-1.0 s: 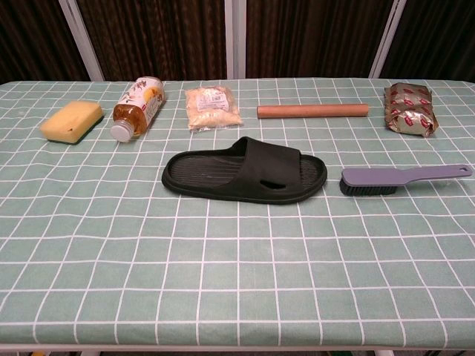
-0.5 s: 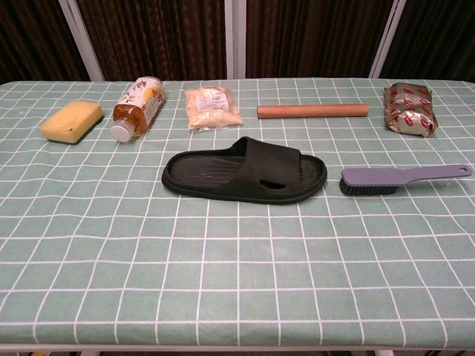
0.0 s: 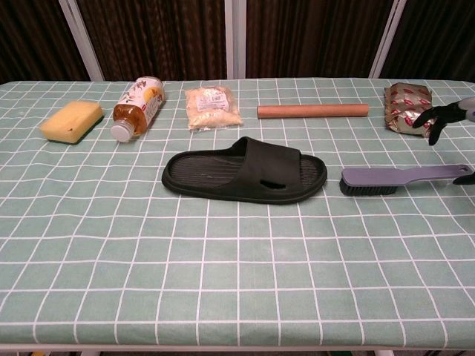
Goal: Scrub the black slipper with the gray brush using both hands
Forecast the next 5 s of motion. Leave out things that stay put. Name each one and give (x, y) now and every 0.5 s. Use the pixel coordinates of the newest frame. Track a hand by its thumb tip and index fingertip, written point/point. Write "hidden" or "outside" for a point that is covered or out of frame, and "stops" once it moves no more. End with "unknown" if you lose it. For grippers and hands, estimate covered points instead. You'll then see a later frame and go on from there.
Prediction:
gray-purple brush: (399, 179) (399, 179) (399, 179) (399, 179) (398, 160) (387, 112) (364, 68) (346, 83) (335, 103) (300, 127) (285, 152)
left robot hand: outside outside outside outside outside outside (82, 164)/(136, 95) (151, 182)/(198, 124) (177, 190)/(221, 142) (183, 192)/(217, 151) (181, 195)/(216, 154)
right robot hand: (454, 182)/(413, 126) (424, 187)/(403, 165) (421, 197)/(404, 172) (415, 197)/(407, 172) (412, 178)/(410, 160) (406, 131)/(402, 122) (387, 88)/(383, 78) (367, 101)/(363, 92) (355, 119)/(352, 110) (319, 136)/(316, 125) (307, 162)/(301, 148)

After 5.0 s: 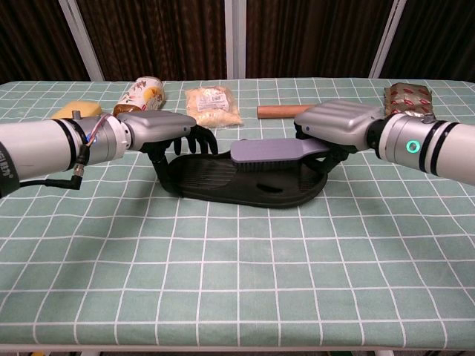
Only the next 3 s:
gray-purple brush: (285, 152) (288, 136) (294, 168) (286, 142) (315, 165) (359, 138) (376, 160)
left robot hand: (181, 195)/(216, 154) (180, 195)/(215, 154) (180, 195)/(215, 154) (179, 195)/(215, 154) (177, 190)/(215, 145) (167, 174)/(212, 110) (131, 145)/(170, 75)
right robot hand: (307, 162)/(301, 148) (308, 142)/(304, 129) (318, 171)/(310, 155) (306, 151)/(301, 137) (339, 170)/(333, 155) (379, 146)/(373, 131) (402, 167)/(378, 142)

